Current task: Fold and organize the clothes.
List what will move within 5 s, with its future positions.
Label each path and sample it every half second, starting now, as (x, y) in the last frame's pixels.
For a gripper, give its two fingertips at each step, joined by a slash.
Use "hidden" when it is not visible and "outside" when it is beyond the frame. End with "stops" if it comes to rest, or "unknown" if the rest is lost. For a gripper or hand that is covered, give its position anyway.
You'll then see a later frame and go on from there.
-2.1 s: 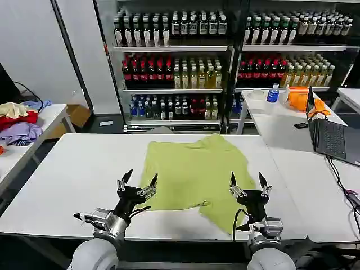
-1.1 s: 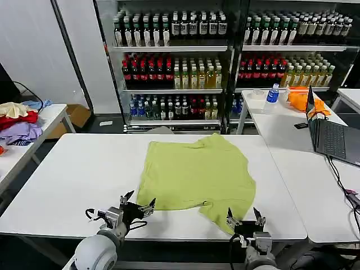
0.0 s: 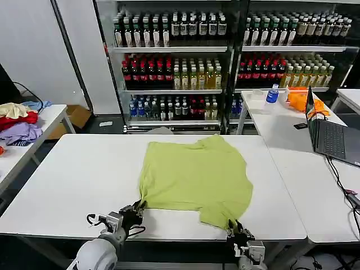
lime green T-shirt: (196, 179) (197, 184) (197, 180) (197, 177) (197, 174) (197, 174) (197, 174) (197, 174) (198, 176) (199, 182) (201, 197)
robot's left gripper: (143, 206)/(143, 207) (143, 210)/(144, 210) (145, 206)/(146, 206) (152, 192)/(152, 192) (155, 183)/(156, 183) (145, 179)/(162, 183) (142, 184)/(159, 188) (152, 190)/(152, 190) (151, 192)/(152, 192) (150, 197)/(150, 198) (141, 215)/(159, 220)
robot's right gripper: (232, 222)/(232, 222) (244, 217)/(244, 217) (251, 200)/(251, 200) (248, 182)/(248, 182) (243, 174)/(243, 174) (232, 178)/(251, 175) (245, 189)/(265, 189) (251, 198)/(251, 198) (249, 200)/(249, 200) (256, 208)/(256, 208) (250, 218)/(272, 217)

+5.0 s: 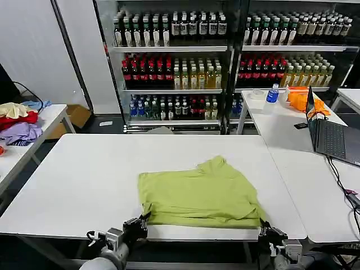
lime green T-shirt: (201, 197) (200, 198) (199, 199) (199, 199) (198, 198) (195, 197) (193, 197) (193, 195) (193, 199) (192, 206) (192, 206)
robot's left gripper: (141, 215)/(159, 220) (131, 209)/(149, 215) (126, 183)/(144, 187) (136, 170)/(152, 174) (145, 175)/(148, 176) (145, 179)/(146, 179) (145, 178)/(145, 178) (144, 171)/(145, 172) (143, 182)/(144, 182) (138, 195)/(150, 200) (133, 191)/(150, 198)
robot's right gripper: (250, 218)/(272, 217) (256, 202)/(279, 200) (238, 170)/(258, 169) (225, 152)/(242, 152) (218, 151)/(226, 152) (216, 159)/(216, 159) (216, 157)/(216, 157) (224, 153)/(224, 153) (233, 167)/(233, 167) (228, 185)/(240, 185) (226, 191)/(245, 190)

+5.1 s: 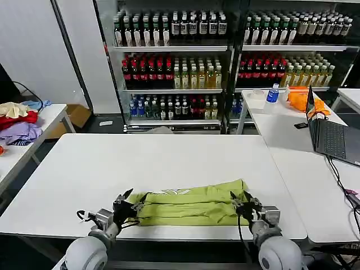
lime green T-shirt: (192, 206) (192, 206) (181, 205) (168, 203) (157, 201) (156, 198) (165, 200) (172, 201) stops
robot's left gripper: (131, 190)/(149, 196) (128, 199)/(147, 199) (140, 207)/(141, 207) (135, 204)/(135, 204) (93, 182)/(94, 182) (118, 174)/(119, 173) (162, 181)/(162, 181) (181, 189)/(195, 183) (178, 186)/(192, 181) (141, 187)/(156, 183) (141, 195)/(155, 192)
robot's right gripper: (228, 192)/(247, 191) (237, 200)/(259, 199) (240, 205)/(262, 204) (244, 207)/(267, 207) (246, 206)/(269, 206) (248, 209)/(271, 208) stops

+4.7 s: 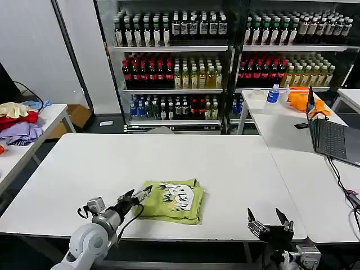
lime green T-shirt: (173, 201) (173, 201) (172, 201) (169, 201) (117, 181) (97, 180) (124, 183) (159, 181) (179, 180) (183, 183) (183, 183)
robot's left gripper: (137, 190)/(152, 187) (143, 196)/(158, 193) (154, 196)/(154, 196) (154, 194)/(154, 194) (111, 170)/(111, 170) (93, 160)/(93, 160) (144, 190)/(145, 190) (185, 182)/(185, 182) (197, 166)/(213, 167) (181, 160)/(198, 161) (146, 168)/(164, 169)
robot's right gripper: (248, 207)/(271, 207) (249, 208)/(273, 208) (249, 210)/(273, 210) (253, 210)/(278, 210) (257, 206)/(282, 206) (258, 206)/(284, 207) (258, 207)/(284, 208) (260, 206)/(286, 207) (261, 202)/(287, 203) (261, 192)/(287, 193) (235, 183)/(255, 186)

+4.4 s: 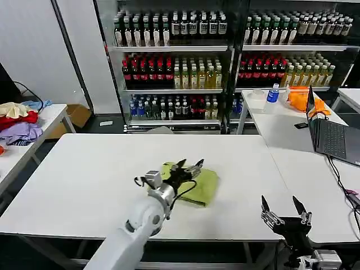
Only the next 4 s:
robot's left gripper: (189, 161)/(206, 161) (151, 166)/(169, 167) (135, 176)/(154, 176) (132, 179)/(150, 179) (132, 180)/(150, 180) (134, 179)/(153, 180) (139, 178)/(158, 180) (134, 175)/(153, 178) (133, 177)/(154, 181)
robot's right gripper: (262, 194)/(288, 195) (242, 184)/(264, 186) (209, 177)/(226, 180) (207, 171)/(207, 171) (200, 166)/(207, 169) (207, 158)/(224, 158) (229, 169)/(249, 169) (251, 189)/(275, 189) (256, 197)/(282, 197)

